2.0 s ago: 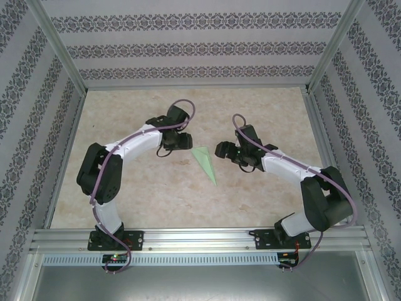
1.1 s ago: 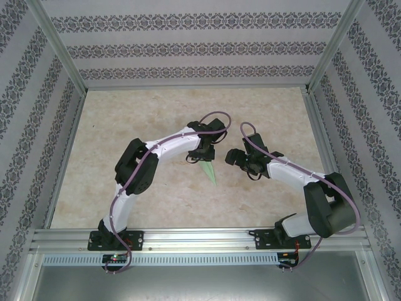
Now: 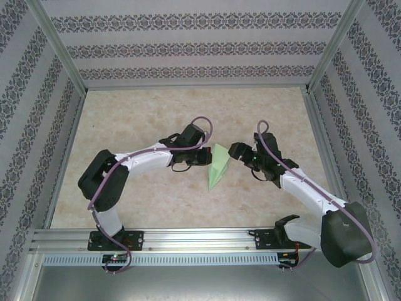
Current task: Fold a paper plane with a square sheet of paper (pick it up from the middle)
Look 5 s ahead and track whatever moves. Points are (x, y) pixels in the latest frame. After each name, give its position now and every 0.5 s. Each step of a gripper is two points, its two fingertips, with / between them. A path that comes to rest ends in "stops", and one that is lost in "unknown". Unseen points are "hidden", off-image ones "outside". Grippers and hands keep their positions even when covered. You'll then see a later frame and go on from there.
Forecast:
robot's left gripper: (209, 160)/(210, 160) (203, 165)/(203, 165) (203, 164)/(203, 164) (203, 165)/(203, 165) (203, 165)/(203, 165) (203, 165)/(203, 165) (203, 165)/(204, 165) (203, 165)/(203, 165) (202, 165)/(202, 165) (198, 165)/(202, 164) (177, 156)/(188, 152)
robot's right gripper: (230, 150)/(243, 158) (212, 165)/(221, 168) (210, 170)/(220, 172) (209, 169)/(220, 171) (206, 171)/(217, 171) (207, 173)/(217, 176) (205, 178)/(214, 180) (205, 176)/(214, 178) (207, 175)/(212, 177) (212, 177)/(214, 177) (216, 172)/(222, 172)

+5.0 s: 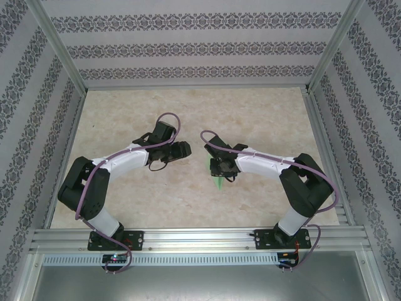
green folded paper plane: (216, 167) (216, 167) (216, 167) (216, 167) (216, 167) (216, 164) (215, 149) (214, 140) stops
robot's left gripper: (177, 156)/(188, 152) (175, 160)/(187, 155) (175, 160)/(186, 156) (174, 161)/(187, 157) (167, 163)/(185, 157) (165, 164)/(184, 157) (161, 165)/(181, 159) (159, 166)/(179, 159) (159, 166)/(179, 159) (151, 152)/(172, 145) (110, 140)/(133, 131)
robot's right gripper: (216, 172)/(222, 172) (214, 171)/(220, 172) (216, 168)/(218, 168) (218, 167)/(218, 167) (215, 169)/(219, 169) (215, 171)/(219, 171) (216, 158)/(216, 158) (215, 143)/(216, 143) (214, 145)/(216, 145) (208, 134)/(222, 135) (251, 111)/(275, 117)

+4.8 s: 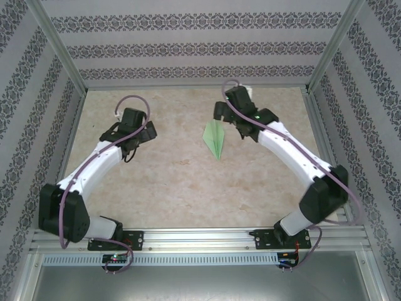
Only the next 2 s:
robot's left gripper: (127, 139)/(149, 130) (103, 150)/(125, 144) (113, 141)/(135, 139) (119, 139)/(141, 139) (121, 138)/(142, 139)
robot's right gripper: (220, 109)/(244, 113) (280, 136)/(302, 145) (276, 130)/(298, 135) (269, 129)/(290, 133) (268, 128)/(290, 132)

